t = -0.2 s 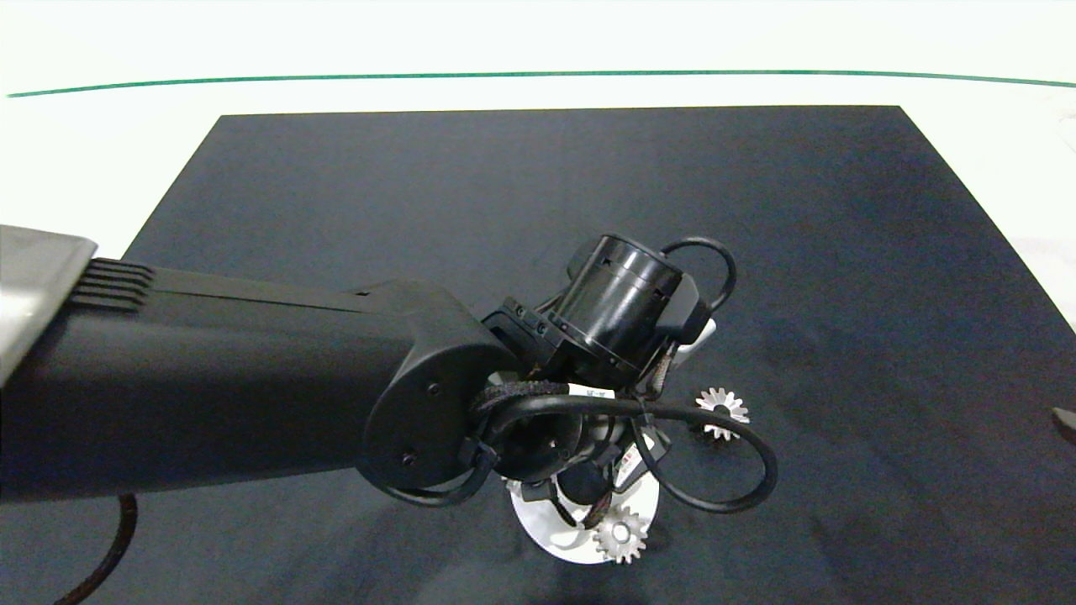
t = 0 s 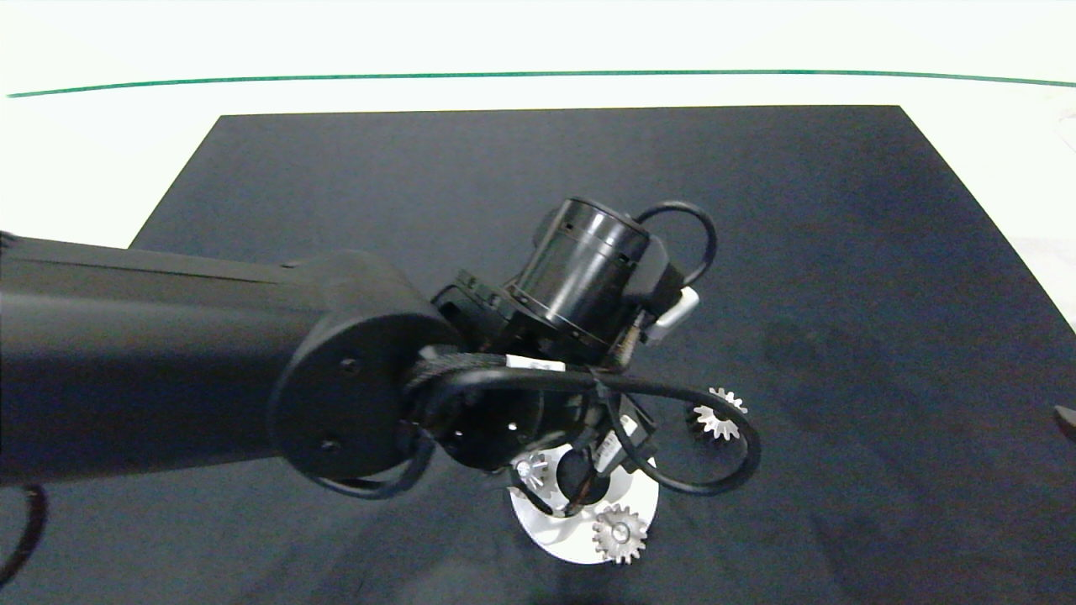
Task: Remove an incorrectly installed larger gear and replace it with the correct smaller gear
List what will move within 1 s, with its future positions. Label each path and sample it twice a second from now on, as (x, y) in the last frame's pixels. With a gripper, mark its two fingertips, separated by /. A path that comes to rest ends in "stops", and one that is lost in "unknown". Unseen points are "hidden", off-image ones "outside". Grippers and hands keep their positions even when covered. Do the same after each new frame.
robot's left gripper: (575, 357)/(650, 440) (313, 292)/(405, 362) outside/(82, 387)
robot's right gripper: (1069, 407)/outside outside outside

